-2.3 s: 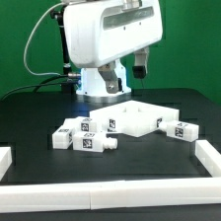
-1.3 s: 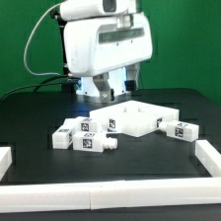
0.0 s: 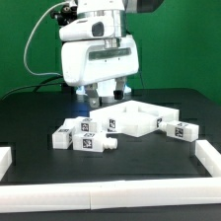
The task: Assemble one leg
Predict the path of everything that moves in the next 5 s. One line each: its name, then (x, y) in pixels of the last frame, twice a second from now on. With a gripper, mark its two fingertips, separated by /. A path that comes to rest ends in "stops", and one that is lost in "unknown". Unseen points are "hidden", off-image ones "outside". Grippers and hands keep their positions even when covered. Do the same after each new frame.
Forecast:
white square tabletop: (135, 117) (135, 117) (135, 117) (135, 118) (135, 118) (135, 118) (134, 113) (146, 96) (161, 99) (161, 100) (163, 107)
gripper: (98, 106)/(116, 99) (105, 116)/(123, 112) (104, 121)/(122, 116) (117, 123)/(135, 117) (113, 131)/(131, 124) (112, 132)/(128, 126) (117, 128)/(120, 127) (126, 101)/(128, 101) (127, 108)/(130, 108) (128, 109)/(130, 109) (119, 116)/(122, 115)

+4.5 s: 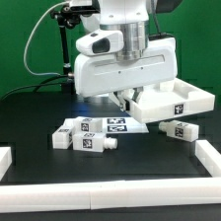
white square tabletop: (161, 100) (163, 107) (157, 108) (151, 128) (148, 142) (158, 156) (163, 162) (164, 164) stops
gripper: (128, 109)/(130, 109) (119, 116)/(122, 115) (114, 117)/(117, 116) (94, 149)/(97, 148) (95, 151)/(98, 150) (108, 171)/(111, 170) (114, 176)/(117, 176) (102, 176)/(127, 174) (77, 130)/(117, 128) (68, 130)/(108, 126) (43, 123)/(82, 117)

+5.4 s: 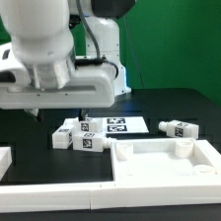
white table leg with tags: (64, 135) (64, 135) (64, 135) (64, 135) (64, 135) (64, 135) (64, 135) (63, 135) (69, 119) (83, 103) (115, 92)
gripper: (42, 120)/(78, 118) (42, 122)/(75, 121) (36, 131)/(67, 132) (37, 131)/(68, 132) (39, 128)/(72, 128) (38, 137)/(70, 137) (40, 138)/(71, 138) (40, 139)/(70, 140) (48, 138)/(62, 138) (79, 99)/(96, 99) (91, 99)/(109, 99)

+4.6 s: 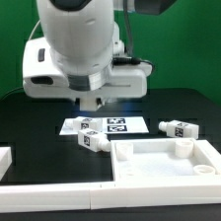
white table leg with tags: (90, 101) (121, 90) (137, 123) (151, 156) (152, 156) (154, 155) stops
gripper: (80, 104)/(96, 103) (105, 91)/(123, 90) (139, 83)/(157, 83) (141, 86)/(157, 86) (128, 91)/(168, 90) (127, 91)/(169, 90) (111, 95)/(149, 93) (146, 90)/(181, 89) (171, 88)/(203, 87) (181, 115)/(209, 112) (190, 114)/(212, 110)

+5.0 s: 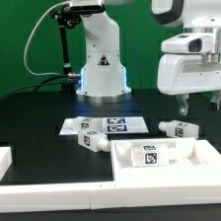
white table leg with tags: (180, 131) (180, 131) (180, 131) (180, 131) (180, 131) (180, 131) (180, 131) (179, 130) (174, 99) (175, 97) (191, 87)
gripper: (190, 114)/(212, 110) (182, 117)/(200, 112) (182, 117)/(203, 115) (181, 116)/(201, 117) (185, 119)/(204, 118) (183, 125)/(201, 121) (177, 132)/(195, 128) (180, 132)/(192, 130) (176, 100)/(187, 99) (174, 95)/(187, 95) (186, 82)/(202, 80)

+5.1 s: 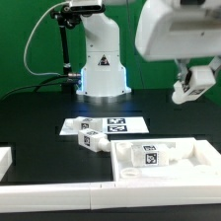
white table leg with tags: (194, 85) (201, 88) (197, 100) (202, 108) (204, 127) (206, 139) (208, 145) (207, 148) stops
gripper: (191, 76)/(208, 75) (196, 78)/(214, 76) (195, 86)/(214, 85) (191, 96)/(210, 95) (196, 115)/(214, 114) (198, 128)/(215, 127) (201, 132)/(218, 131) (201, 136)/(217, 135) (199, 137)/(216, 136) (185, 133)/outside (184, 139)/outside

